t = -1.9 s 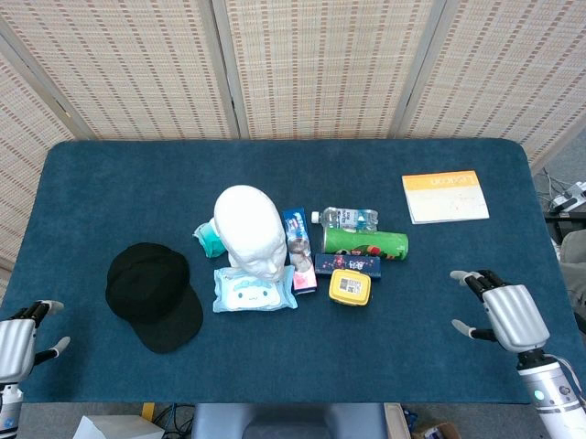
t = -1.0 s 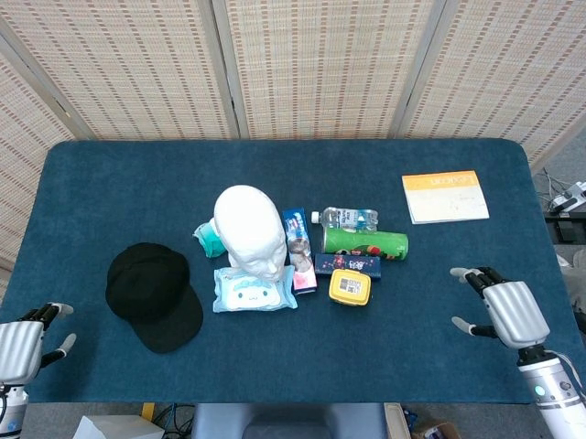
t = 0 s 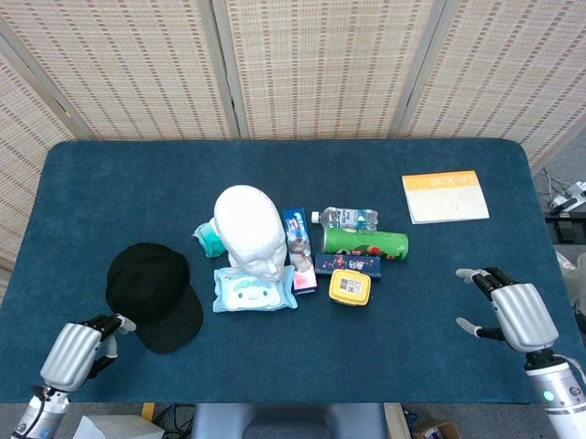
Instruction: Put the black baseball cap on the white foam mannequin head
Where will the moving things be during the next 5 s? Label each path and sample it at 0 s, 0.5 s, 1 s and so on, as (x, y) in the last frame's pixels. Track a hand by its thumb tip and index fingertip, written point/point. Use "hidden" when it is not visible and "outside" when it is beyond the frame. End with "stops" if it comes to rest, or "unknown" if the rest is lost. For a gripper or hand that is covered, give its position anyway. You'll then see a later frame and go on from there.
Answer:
black baseball cap: (153, 296) (153, 296) (153, 296) (151, 293) (144, 284) (136, 272) (133, 269) stops
left robot hand: (112, 338)/(135, 327) (146, 334)/(165, 328) (155, 328)/(172, 322) (149, 319)/(165, 313) (134, 307)/(149, 302) (128, 297)/(140, 290) (132, 311)/(135, 296) (145, 322)/(142, 308) (155, 323)/(150, 312) (160, 321)/(155, 311) (163, 320)/(158, 310)

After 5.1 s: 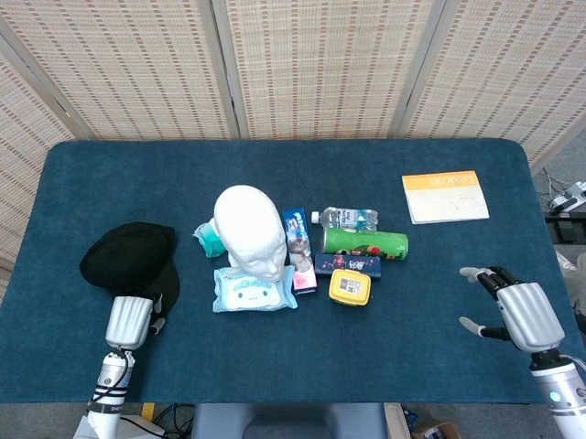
black baseball cap: (132, 269) (132, 269) (128, 262) (123, 253) (117, 244) (112, 241) stops
left robot hand: (163, 320)/(158, 310) (160, 318)/(155, 308) (154, 311)/(148, 302) (146, 300)/(140, 288) (135, 289)/(131, 271) (123, 282)/(120, 260) (118, 283)/(112, 259) (114, 284)/(109, 267) (112, 285)/(105, 276) (111, 285)/(106, 276) (109, 281)/(104, 274)

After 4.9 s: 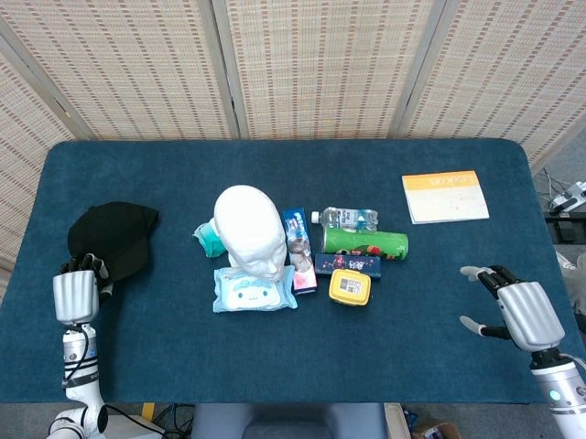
black baseball cap: (112, 241) (111, 234) (92, 212) (98, 197) (129, 189) (191, 190) (218, 201) (250, 225) (252, 234) (251, 240) (250, 244)
left robot hand: (111, 284)/(106, 276) (103, 274)/(97, 267) (90, 263)/(82, 254) (96, 257)/(89, 246) (120, 255)/(114, 243) (170, 256)/(168, 242) (201, 264)/(201, 251) (226, 281)/(233, 268) (223, 292)/(232, 277) (205, 290)/(214, 262) (174, 283)/(179, 247)
right robot hand: (461, 317)/(461, 271) (461, 317)/(461, 271) (462, 317)/(462, 270) (464, 317)/(464, 269) (465, 317)/(467, 269) (470, 316)/(472, 267) stops

